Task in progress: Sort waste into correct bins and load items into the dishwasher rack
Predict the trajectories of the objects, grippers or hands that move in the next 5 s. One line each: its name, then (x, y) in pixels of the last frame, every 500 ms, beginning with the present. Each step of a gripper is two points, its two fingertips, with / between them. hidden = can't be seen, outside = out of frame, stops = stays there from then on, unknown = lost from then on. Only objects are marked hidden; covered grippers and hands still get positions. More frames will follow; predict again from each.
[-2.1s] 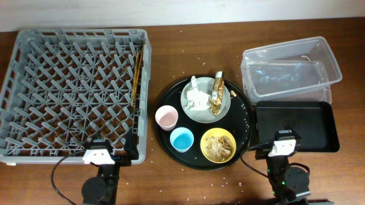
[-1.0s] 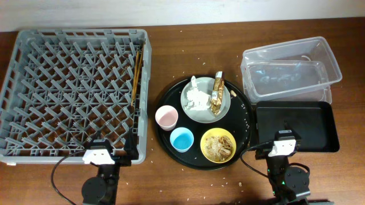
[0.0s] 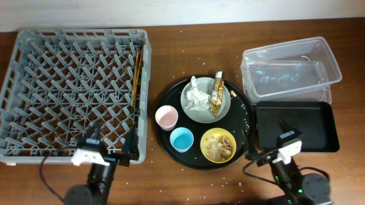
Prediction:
gold snack wrapper: (217, 93) (217, 93) (217, 93) (237, 87) (273, 78) (279, 88) stops
crumpled white napkin: (197, 97) (197, 97) (197, 97) (197, 97) (197, 97) (209, 90) (229, 80) hidden (291, 79) stops
yellow bowl: (218, 145) (218, 145) (218, 145) (218, 145) (218, 145) (218, 145) (218, 145) (218, 145) (218, 145) (222, 144) (232, 142)
peanut shells and rice: (218, 147) (218, 147) (218, 147) (218, 147) (218, 147) (218, 147) (218, 147) (218, 147) (218, 147) (222, 146) (232, 144)
blue cup: (182, 140) (182, 140) (182, 140) (182, 140) (182, 140) (182, 140) (182, 140) (182, 140) (182, 140) (185, 142) (193, 149)
pink cup: (167, 117) (167, 117) (167, 117) (167, 117) (167, 117) (167, 117) (167, 117) (167, 117) (167, 117) (168, 121) (171, 132)
robot's left gripper: (101, 120)/(133, 125) (114, 92)/(145, 93) (121, 96)/(150, 97) (121, 99)/(151, 99) (121, 99)/(151, 100) (121, 99)/(151, 99) (121, 99)/(151, 100) (121, 92)/(151, 93) stops
robot's right gripper: (244, 129)/(275, 116) (225, 101)/(251, 91) (212, 95)/(225, 96) (235, 73)/(235, 73) (244, 63)/(259, 69) (200, 104)/(207, 105) (275, 60)/(278, 62) (218, 89)/(243, 93) (203, 142)/(213, 143) (205, 144)/(205, 144) (217, 137)/(221, 138)

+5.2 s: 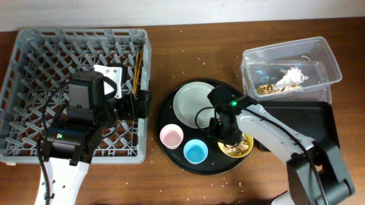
yellow bowl: (236, 141) (232, 131) (262, 112) (272, 104) (263, 116) (233, 133) (226, 134) stops
peanut shells and rice: (236, 143) (233, 133) (267, 121) (276, 122) stops
blue cup: (196, 151) (194, 151) (194, 151) (194, 151) (194, 151) (194, 151) (197, 152) (189, 101) (183, 87) (175, 82) (77, 108)
robot's left gripper: (121, 93)/(151, 94) (121, 93)/(151, 94) (121, 93)/(151, 94) (121, 93)/(151, 94) (121, 93)/(151, 95) (121, 93)/(151, 94) (121, 92)/(151, 93) (150, 73)/(170, 81) (169, 89)/(172, 105) (168, 82)/(171, 92) (53, 121)/(67, 108)
robot's right gripper: (212, 139)/(222, 141) (216, 133)/(217, 133) (259, 101)/(260, 101) (281, 97)/(281, 97) (273, 110)/(273, 110) (217, 135)/(229, 134) (206, 148)/(206, 148) (210, 89)/(210, 89) (192, 76)/(192, 75) (198, 73)/(199, 62) (202, 103)/(221, 97)

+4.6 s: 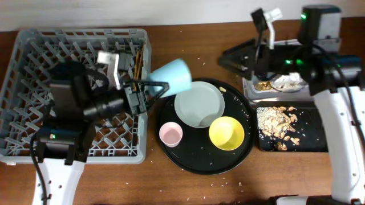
blue cup: (170, 79) (54, 116) (63, 126) (62, 125) (62, 125) (62, 125) hidden hidden hidden hidden (62, 125)
pink cup: (171, 134) (171, 134) (171, 134) (174, 132) (169, 134) (174, 122) (176, 112) (179, 102) (181, 93) (118, 108) (90, 121)
robot's left gripper: (159, 82)/(168, 86) (45, 127)/(57, 113) (54, 122)/(73, 99) (92, 100)/(121, 93) (94, 98)/(123, 91) (107, 96)/(132, 90) (173, 95)/(177, 105) (179, 98)/(178, 110) (173, 93)/(180, 99) (76, 113)/(94, 104) (85, 124)/(102, 116)
robot's right gripper: (216, 62)/(220, 55) (197, 107)/(217, 99) (197, 107)/(217, 100) (173, 129)/(183, 125) (176, 126)/(186, 122) (184, 120)/(184, 120) (189, 102)/(189, 101) (188, 93)/(188, 93) (202, 79)/(210, 68) (202, 121)/(220, 114) (202, 123)/(221, 115)

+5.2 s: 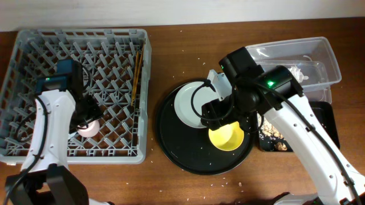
yellow bowl: (226, 134) (226, 134) (226, 134) (226, 134) (226, 134) (226, 134) (226, 134) (214, 124) (193, 106) (172, 89) (101, 76)
robot's left gripper: (80, 128)/(96, 119) (90, 96)/(120, 88) (108, 90)/(139, 98) (108, 91)/(140, 99) (108, 91)/(140, 99) (108, 91)/(140, 99) (108, 91)/(140, 99) (135, 78)/(164, 87) (208, 130)/(220, 136) (190, 96)/(190, 96) (82, 78)/(82, 78)
robot's right gripper: (203, 122)/(222, 115) (196, 100)/(217, 95) (209, 130)/(223, 128) (205, 129)/(219, 124) (239, 140)/(269, 121) (266, 128)/(300, 125) (259, 124)/(291, 122) stops

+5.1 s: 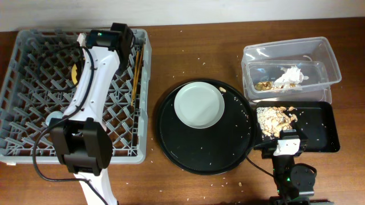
yellow bowl: (84, 73) (98, 80) (107, 92) (116, 104) stops
pale grey plate: (199, 105) (199, 105) (198, 105) (198, 106) (192, 103) (151, 85) (54, 65) (56, 73) (65, 76) (75, 84) (80, 91)
robot's left gripper: (80, 79)/(80, 79) (95, 87)/(95, 87) (138, 96)/(159, 94) (177, 111)/(189, 113) (171, 110)/(175, 111) (113, 75)/(113, 75) (47, 73)/(47, 73) (52, 86)/(52, 86) (57, 79)/(57, 79) (62, 96)/(77, 95) (76, 102)/(114, 92)

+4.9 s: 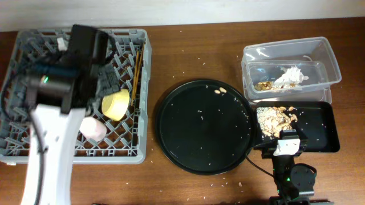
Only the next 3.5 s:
robot's left gripper: (70, 92)/(107, 82) (75, 83)/(114, 73) (75, 106)/(110, 99) (92, 132)/(122, 128) stops

